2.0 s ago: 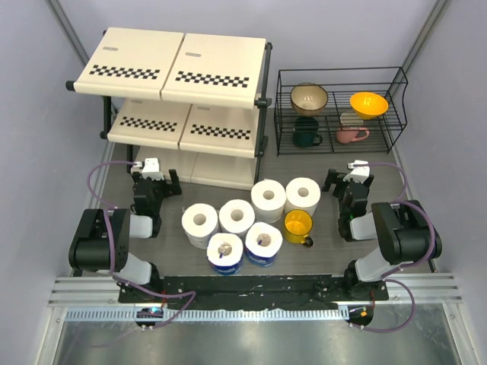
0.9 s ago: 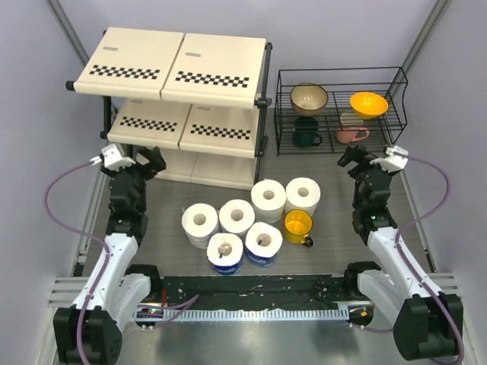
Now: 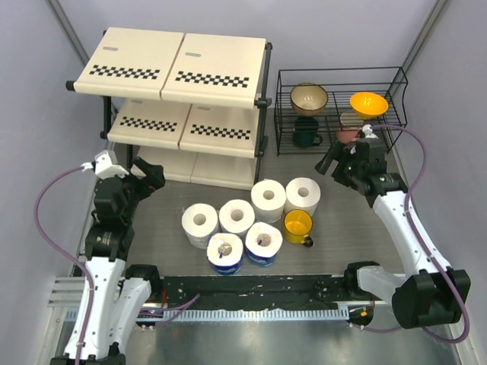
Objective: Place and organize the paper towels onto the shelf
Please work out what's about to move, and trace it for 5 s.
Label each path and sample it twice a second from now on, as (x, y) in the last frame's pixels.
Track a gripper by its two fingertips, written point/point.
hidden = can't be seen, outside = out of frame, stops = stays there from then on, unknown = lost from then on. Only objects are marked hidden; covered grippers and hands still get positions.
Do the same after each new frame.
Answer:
white paper towel roll: (302, 198) (302, 198) (301, 196) (299, 194) (299, 194) (301, 192) (306, 183) (314, 172) (318, 171) (319, 171) (321, 174)
robot's left gripper: (137, 178)/(160, 166) (138, 182)/(162, 170) (141, 184)/(165, 173) (142, 183)/(167, 173) (142, 183)/(167, 173) (145, 183)/(169, 174) (161, 179)/(184, 172) (218, 185)/(244, 188) (236, 181)/(262, 187) (241, 185)/(264, 191) (247, 187)/(266, 192)
robot's right gripper: (318, 167)/(341, 178) (310, 186)/(333, 194) (300, 193)/(323, 199) (302, 187)/(325, 194) (304, 187)/(326, 193) (308, 189)/(317, 191) (316, 174)/(327, 177) (325, 172)/(336, 175) (329, 170)/(340, 174) (330, 170)/(342, 174) (332, 172)/(344, 176)

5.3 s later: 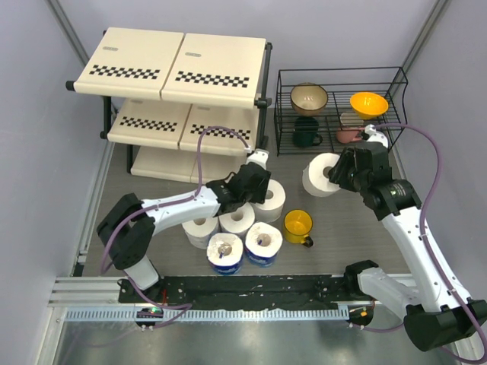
white paper towel roll: (268, 201) (278, 191) (275, 183) (218, 140) (186, 92) (165, 45) (141, 33) (137, 37) (138, 43) (136, 46) (137, 48)
robot's left gripper: (254, 188)/(265, 192) (264, 178)/(274, 181) (258, 169)/(269, 173) (206, 138)/(218, 144) (138, 76)/(157, 78) (140, 41)/(160, 43) (116, 23)/(134, 21) (104, 38)/(117, 33) (110, 44)/(122, 38) (106, 48)/(119, 42) (108, 50)/(120, 44)

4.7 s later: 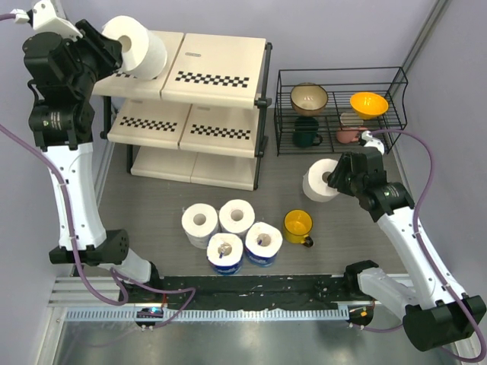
white paper towel roll: (322, 180) (323, 180) (323, 180) (323, 181) (322, 181) (314, 180) (300, 175) (287, 181) (265, 193) (246, 207) (241, 215)
robot's left gripper: (106, 48)/(118, 42) (108, 50)/(124, 42) (106, 50)/(130, 37) (112, 47)/(136, 32) (108, 38)/(133, 22) (88, 71)/(116, 57) (128, 116)/(152, 109) (167, 140)/(192, 141) (170, 146)/(196, 144) (156, 151)/(184, 147) (157, 153)/(185, 149)
robot's right gripper: (333, 178)/(344, 182) (333, 178)/(344, 182) (333, 179)/(344, 183) (333, 179)/(344, 184) (334, 180)/(345, 184) (324, 177)/(335, 180) (312, 170)/(323, 172) (300, 176)/(310, 177) (275, 186)/(286, 183) (250, 205)/(261, 199) (245, 209)/(255, 203)

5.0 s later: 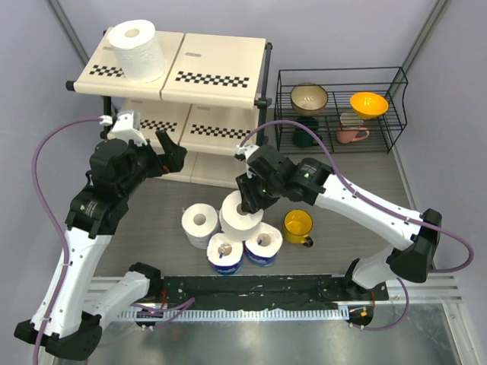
white paper towel roll: (241, 214) (238, 222) (237, 223) (237, 223) (237, 223) (237, 223) (237, 223) (245, 185) (197, 91) (189, 48) (187, 48)
robot's left gripper: (157, 153)/(185, 149) (158, 156)/(186, 153) (168, 164)/(195, 163) (209, 201)/(235, 213) (208, 202)/(236, 212) (211, 206)/(236, 216) (223, 210)/(235, 215) (225, 178)/(239, 184) (176, 86)/(195, 91) (166, 40)/(184, 41) (162, 42)/(177, 41)
robot's right gripper: (245, 208)/(255, 202) (239, 214)/(252, 206) (248, 184)/(269, 176) (319, 157)/(341, 160) (327, 163)/(349, 166) (328, 164)/(350, 167) (336, 165)/(358, 169) (319, 175)/(342, 178) (321, 177)/(344, 180) (321, 177)/(343, 180) (321, 181)/(342, 184)

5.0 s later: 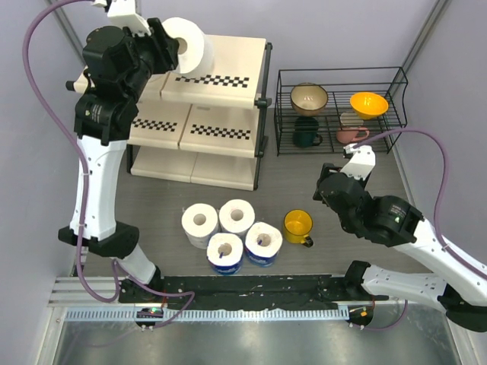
white paper towel roll: (187, 48) (188, 48) (191, 47) (193, 44) stops
white paper towel roll: (138, 51) (138, 51) (138, 51) (138, 51) (138, 51) (138, 51) (139, 50) (147, 48) (151, 47) stops
robot's left gripper: (162, 42)/(177, 41) (161, 45)/(177, 44) (155, 41)/(177, 39) (135, 43)/(165, 40) (70, 49)/(102, 34) (79, 78)/(103, 58) (93, 75)/(115, 56) (105, 71)/(127, 53) (107, 69)/(130, 52) (93, 79)/(120, 60) (82, 86)/(109, 66)
robot's right gripper: (321, 181)/(342, 184) (320, 184)/(341, 186) (317, 189)/(337, 191) (315, 190)/(336, 193) (315, 190)/(336, 192) (316, 190)/(337, 193) (316, 192)/(337, 194) (317, 192)/(338, 194) (319, 191)/(339, 194) (317, 102)/(343, 106) (288, 43)/(319, 45)

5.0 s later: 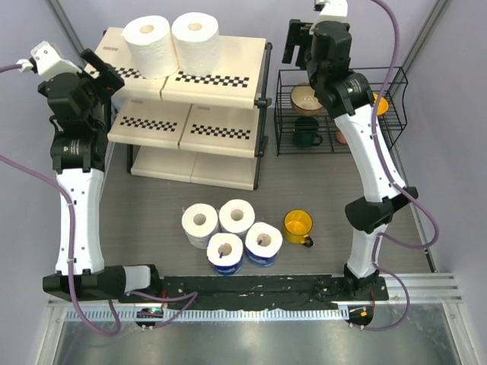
robot's left gripper: (81, 85)/(109, 65) (86, 86)/(113, 67) (88, 83)/(115, 65) (95, 81)/(122, 64) (98, 79)/(126, 64) (99, 79)/(127, 64) (101, 76)/(129, 61) (101, 70)/(128, 56) (95, 74)/(123, 58) (59, 102)/(91, 83) (136, 182)/(157, 166)
robot's right gripper: (290, 43)/(322, 45) (266, 30)/(297, 27) (246, 39)/(274, 32) (233, 38)/(259, 31) (227, 39)/(251, 32) (214, 47)/(239, 35) (213, 49)/(238, 36) (212, 54)/(237, 40) (230, 52)/(259, 41) (325, 60)/(358, 60) (289, 169)/(314, 172)

